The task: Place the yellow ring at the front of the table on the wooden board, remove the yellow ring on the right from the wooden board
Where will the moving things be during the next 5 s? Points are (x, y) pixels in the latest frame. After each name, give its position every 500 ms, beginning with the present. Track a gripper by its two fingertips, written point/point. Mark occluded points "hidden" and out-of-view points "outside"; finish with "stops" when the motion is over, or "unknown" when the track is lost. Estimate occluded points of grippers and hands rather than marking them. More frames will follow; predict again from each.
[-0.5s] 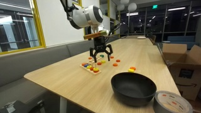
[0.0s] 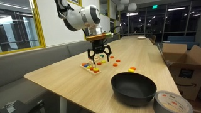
yellow ring: (96, 69) (96, 69) (96, 69) (96, 69) (96, 69) (96, 69) (96, 69) (98, 69) (100, 68) (102, 67) (104, 65)
wooden peg board with rings: (90, 69) (90, 69) (90, 69) (90, 69) (90, 69) (90, 69) (91, 69) (92, 69) (93, 69) (94, 69) (96, 69)
gripper: (108, 61)/(95, 64) (102, 61)/(90, 64) (98, 61)/(85, 63) (98, 62)/(86, 65) (98, 65)/(86, 68) (100, 66)/(89, 69) (104, 67)/(92, 69) (103, 68)/(95, 70) (102, 68)/(97, 69) (104, 67)/(99, 69) (106, 65)/(101, 66)

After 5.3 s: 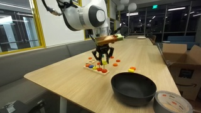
yellow ring: (105, 63) (107, 65) (107, 69) (106, 74) (106, 77) stops
black bowl: (133, 89) (133, 89) (133, 89) (133, 89) (134, 89) (135, 92) stops
roll of gray duct tape: (172, 105) (172, 105) (172, 105) (172, 105) (173, 105) (176, 107) stops
gripper: (107, 63)/(102, 65) (110, 66)/(104, 67) (109, 72)/(103, 73) (109, 77)/(103, 78) (113, 77)/(101, 78) (123, 75)/(106, 74) (127, 61)/(107, 62) (124, 47)/(99, 48) (105, 31)/(77, 31) (81, 16)/(55, 18) (76, 13)/(51, 16)

